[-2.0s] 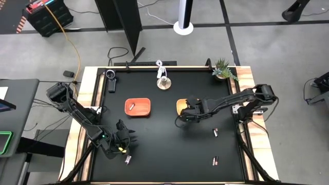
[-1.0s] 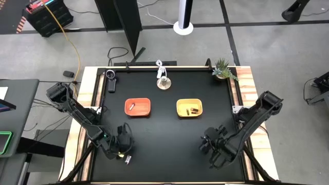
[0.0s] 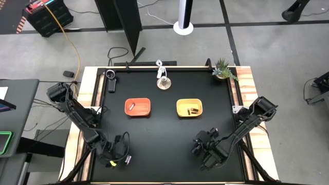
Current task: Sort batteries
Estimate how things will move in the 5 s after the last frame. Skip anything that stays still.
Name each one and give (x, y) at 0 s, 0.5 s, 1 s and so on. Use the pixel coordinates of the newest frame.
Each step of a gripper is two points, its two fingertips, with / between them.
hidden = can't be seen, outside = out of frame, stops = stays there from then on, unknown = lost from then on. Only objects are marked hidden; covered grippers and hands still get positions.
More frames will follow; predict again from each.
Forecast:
left gripper: (120, 149)/(119, 158) (120, 148)/(120, 156) (120, 147)/(120, 156) (123, 150)/(121, 158) (125, 152)/(122, 161) (126, 153)/(123, 162) (123, 153)/(120, 161) (120, 153)/(118, 161) stops
right gripper: (193, 140)/(197, 149) (192, 140)/(196, 149) (191, 140)/(195, 148) (191, 139)/(194, 148) (190, 139)/(194, 147) (182, 138)/(181, 146) (157, 145)/(155, 154) (138, 151)/(138, 162) (130, 153)/(129, 163) stops

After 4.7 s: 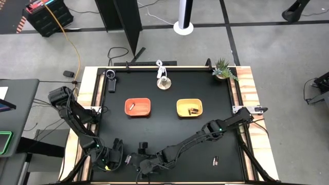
left gripper: (119, 154)/(117, 161) (120, 153)/(118, 161) (120, 154)/(118, 161) (120, 153)/(118, 160) (121, 153)/(119, 161) (123, 153)/(121, 161) (125, 154)/(123, 162) (127, 152)/(124, 161) (128, 152)/(125, 161) (130, 152)/(127, 161) (130, 152)/(128, 161)

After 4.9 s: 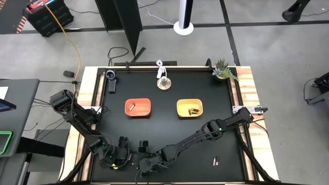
silver battery: (130, 156) hidden hidden hidden hidden hidden (135, 112) stops
left gripper: (131, 152)/(128, 161) (130, 152)/(128, 160) (129, 148)/(127, 156) (130, 131)/(130, 139) (134, 113)/(135, 121) (134, 107)/(135, 115) (128, 126)/(131, 135) (130, 148)/(130, 158) (131, 154)/(131, 165) (133, 155)/(132, 166) (134, 156)/(132, 166)
right gripper: (132, 152)/(132, 162) (132, 152)/(132, 162) (132, 149)/(132, 159) (134, 148)/(134, 158) (137, 146)/(136, 156) (138, 146)/(137, 156) (147, 144)/(145, 153) stops

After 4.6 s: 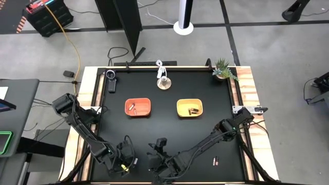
silver battery: (135, 163) (135, 163) (134, 162) (134, 162) (135, 157) hidden hidden hidden hidden (142, 106) (142, 106)
left gripper: (133, 155)/(132, 166) (134, 156)/(132, 166) (135, 157)/(132, 166) (135, 157)/(133, 166) (136, 155)/(134, 163) (135, 137)/(135, 145) (136, 115)/(137, 122) (140, 104)/(141, 112) (139, 105)/(141, 114) (135, 106)/(136, 115) (128, 96)/(131, 105)
right gripper: (148, 144)/(147, 153) (148, 144)/(147, 153) (148, 144)/(147, 153) (148, 143)/(147, 153) (148, 143)/(147, 153) (148, 144)/(147, 153) (149, 144)/(147, 153) (152, 140)/(150, 149) (150, 134)/(149, 142) (134, 125)/(133, 134) (134, 102)/(134, 110)

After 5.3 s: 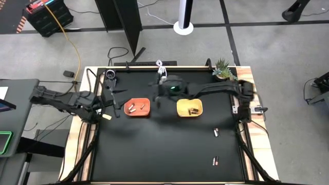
black and copper battery: (217, 132) hidden hidden hidden hidden hidden hidden hidden hidden (221, 146) (221, 145)
left gripper: (128, 90)/(132, 98) (137, 91)/(139, 99) (145, 93)/(147, 101) (154, 95)/(155, 102) (154, 95)/(155, 102) (154, 95)/(155, 102) (154, 95)/(155, 102) (154, 95)/(155, 102) (154, 95)/(155, 102) (154, 95)/(155, 102) (151, 95)/(151, 102)
right gripper: (149, 85)/(149, 93) (170, 99)/(171, 108) (192, 114)/(193, 122) (213, 128)/(216, 137) (212, 129)/(215, 138) (212, 129)/(216, 138) (213, 129)/(216, 137) (213, 129)/(216, 137) (213, 129)/(216, 137) (210, 131)/(213, 138) (185, 121)/(187, 128)

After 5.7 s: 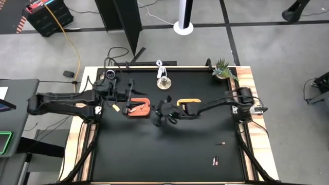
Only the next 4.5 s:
black and copper battery: (221, 143) (220, 142) (220, 140) (219, 137) (218, 135) hidden hidden hidden hidden hidden
right gripper: (150, 106)/(151, 113) (140, 107)/(141, 115) (141, 107)/(142, 115) (148, 110)/(148, 118) (186, 117)/(188, 125) (210, 126)/(212, 135) (214, 128)/(216, 137) (214, 129)/(217, 136) (215, 130)/(217, 135) (210, 130)/(212, 135)

